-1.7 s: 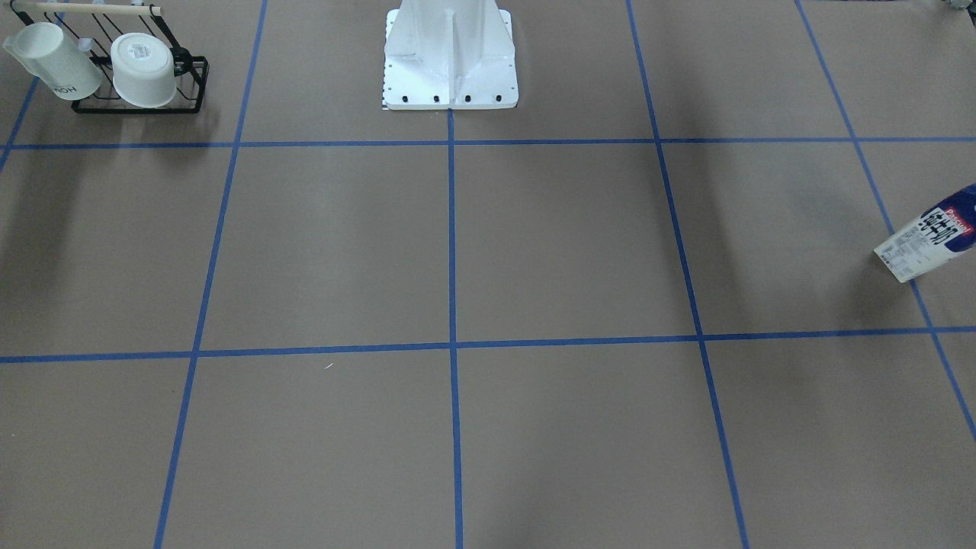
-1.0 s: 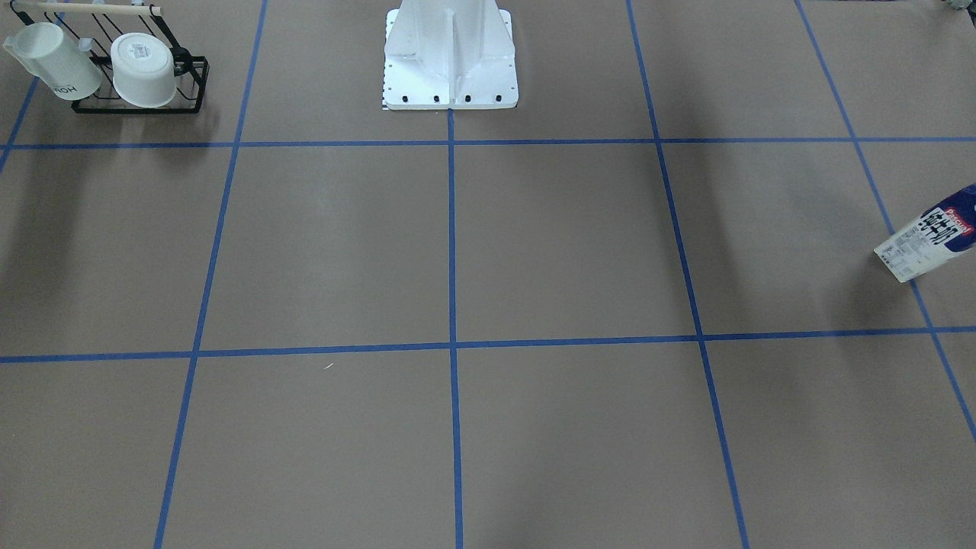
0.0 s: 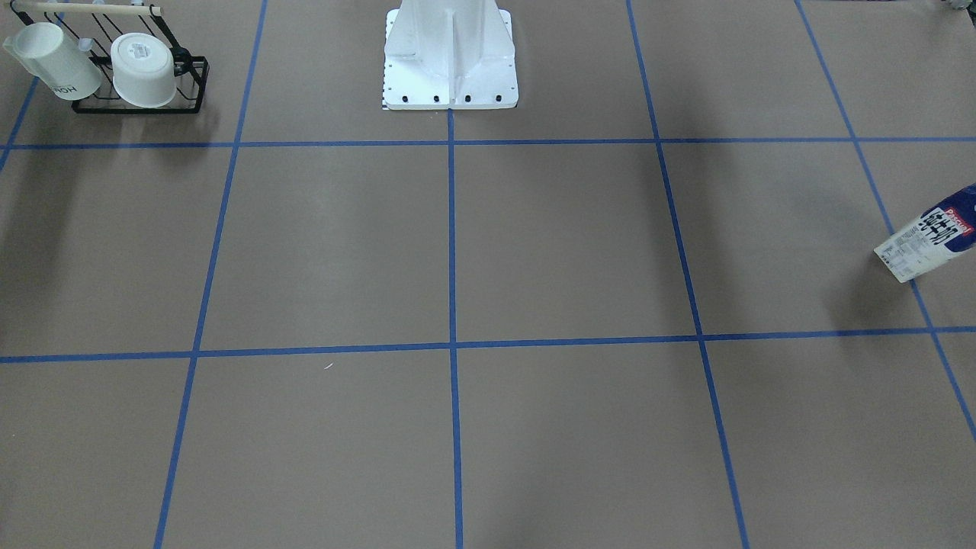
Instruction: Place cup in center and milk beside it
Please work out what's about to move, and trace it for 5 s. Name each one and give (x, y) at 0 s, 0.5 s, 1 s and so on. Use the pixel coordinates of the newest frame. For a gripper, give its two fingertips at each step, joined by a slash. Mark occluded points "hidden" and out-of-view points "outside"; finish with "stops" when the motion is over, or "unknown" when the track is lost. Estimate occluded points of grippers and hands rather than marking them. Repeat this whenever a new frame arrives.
white cup: hidden hidden hidden hidden hidden hidden hidden (209, 292) (375, 239) (406, 230) (436, 221)
left gripper: outside outside outside outside outside outside outside (202, 278)/(237, 276) (377, 225)/(403, 231) (408, 218)/(432, 225) (439, 211)/(462, 218)

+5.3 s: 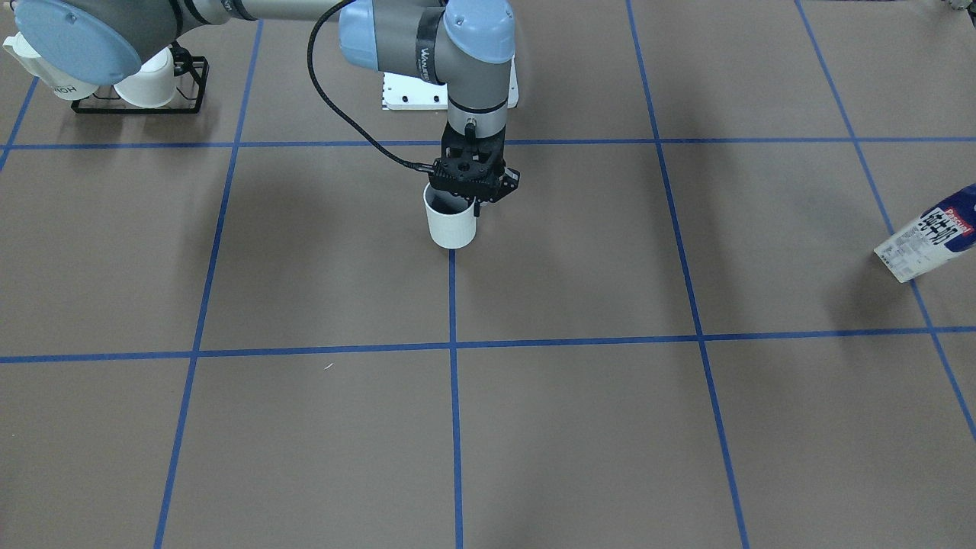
left gripper: (454, 207)/(477, 215) (453, 203)/(493, 211) (450, 197)/(515, 204) outside outside outside outside outside outside outside outside

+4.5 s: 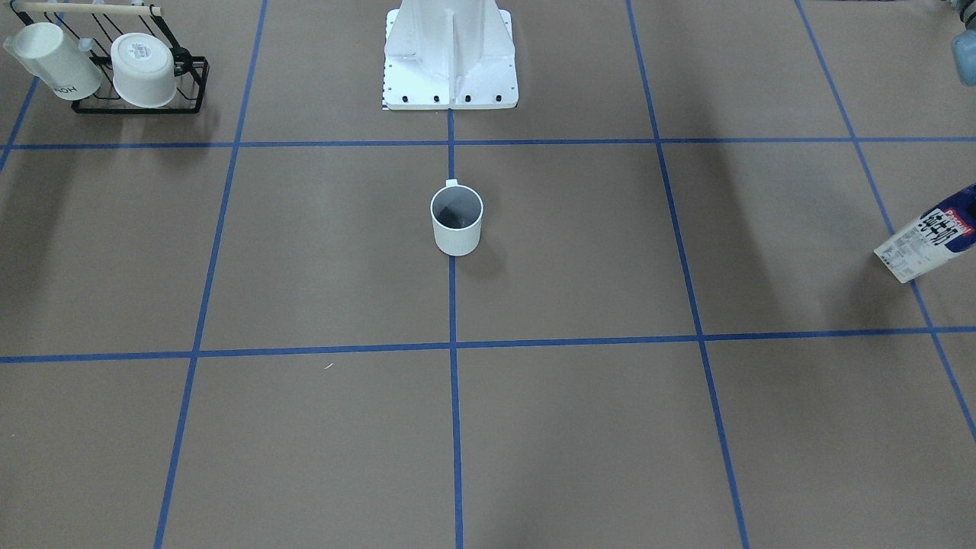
blue and white milk carton: (932, 235) (932, 235) (932, 235) (933, 234) (918, 237) (893, 242) (863, 248) (710, 271) (629, 251) (555, 227) (524, 214)
right gripper: outside outside outside outside outside outside (881, 231)/(930, 230) (716, 254)/(766, 252) (626, 234)/(674, 233) (544, 209)/(589, 210) (510, 196)/(553, 199)

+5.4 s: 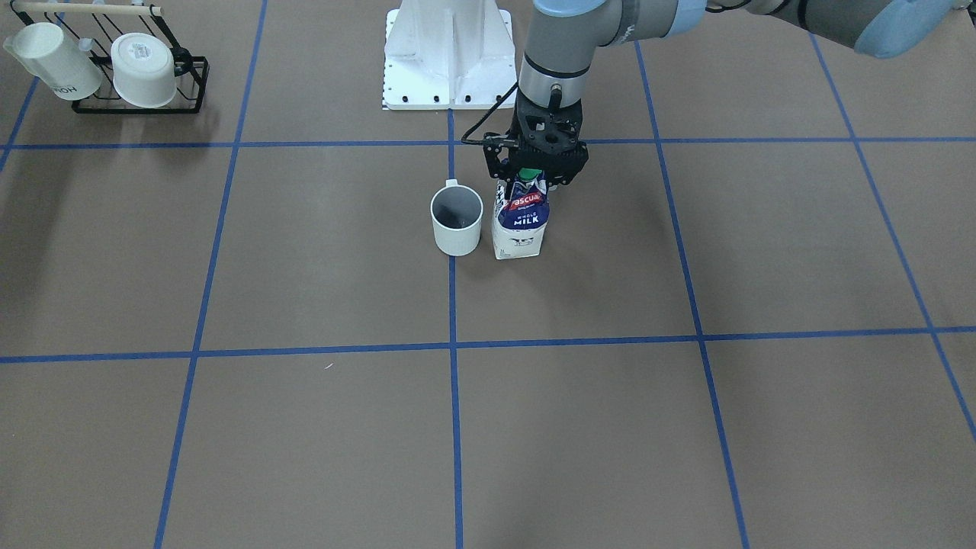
right gripper: (505, 192)/(547, 195) (535, 189)/(593, 194) (569, 186)/(642, 193) (810, 215)/(896, 227) outside outside outside outside outside outside outside

